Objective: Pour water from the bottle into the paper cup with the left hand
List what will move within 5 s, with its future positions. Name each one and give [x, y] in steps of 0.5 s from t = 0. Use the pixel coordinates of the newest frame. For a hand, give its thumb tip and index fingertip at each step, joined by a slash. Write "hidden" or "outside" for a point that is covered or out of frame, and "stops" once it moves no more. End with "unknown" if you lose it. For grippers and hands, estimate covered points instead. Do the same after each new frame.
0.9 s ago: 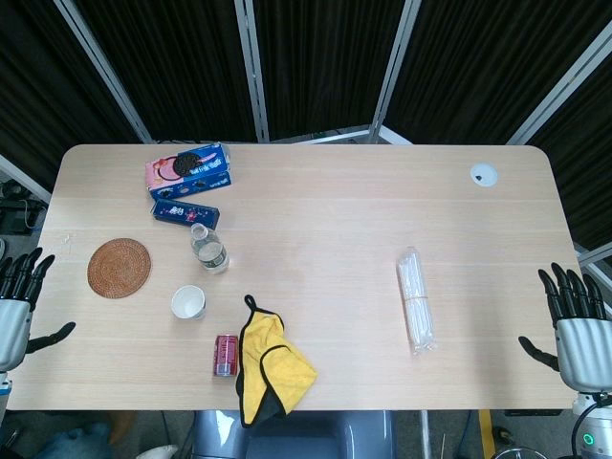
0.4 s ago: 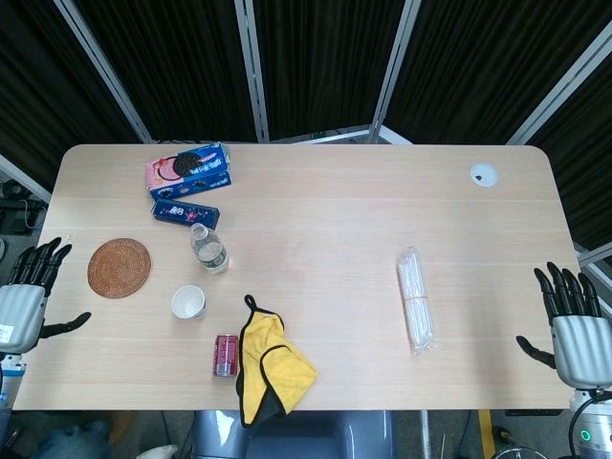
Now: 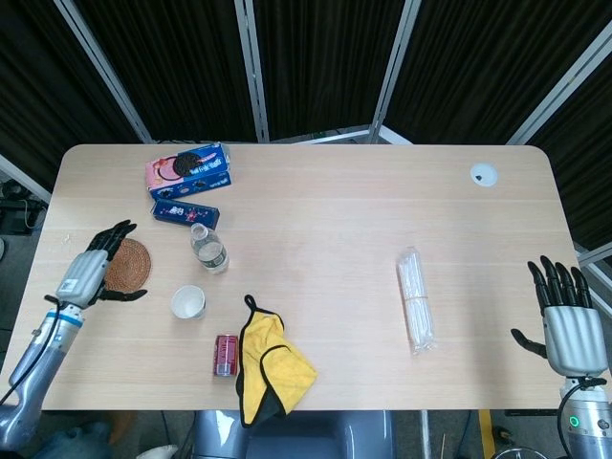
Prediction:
clear plastic water bottle: [209, 250] [209, 250] [209, 250] [211, 249] [211, 244] [167, 225] [115, 260] [128, 270] [140, 268] [137, 265] [134, 263]
left robot hand: [147, 291]/[137, 225] [198, 271]/[186, 210] [222, 272]/[210, 215] [225, 258]/[227, 237] [228, 251]/[229, 237] [184, 237]/[183, 220] [122, 276]/[125, 243] [123, 286]/[138, 253] [134, 284]/[154, 251] [130, 283]/[150, 250] [128, 282]/[151, 248]
right robot hand: [512, 330]/[529, 262] [521, 324]/[540, 256] [530, 323]/[552, 255] [530, 322]/[552, 254] [530, 322]/[551, 254] [526, 324]/[546, 256] [522, 326]/[542, 257] [528, 325]/[550, 257] stops

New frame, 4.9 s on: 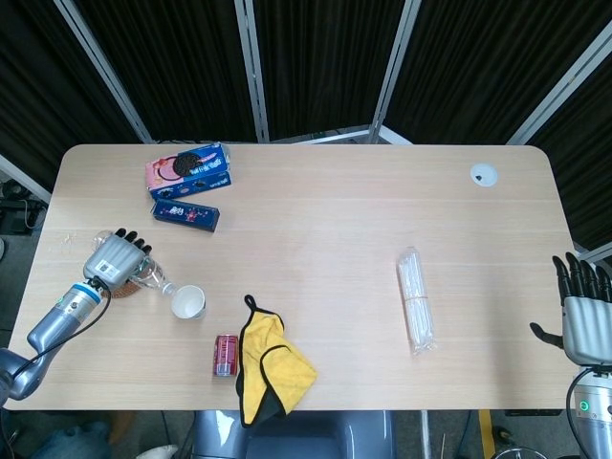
clear plastic water bottle: [134, 263] [135, 261] [135, 260] [138, 260] [144, 260] [169, 247] [209, 241] [239, 252] [242, 256] stops
left robot hand: [128, 282]/[151, 249] [129, 281]/[152, 247] [133, 280]/[154, 246] [135, 279]/[156, 246] [143, 278]/[159, 245] [177, 263]/[186, 238] [225, 251]/[227, 236] [253, 261]/[255, 248] [256, 269]/[254, 233] [249, 275]/[243, 221] [211, 276]/[203, 212]

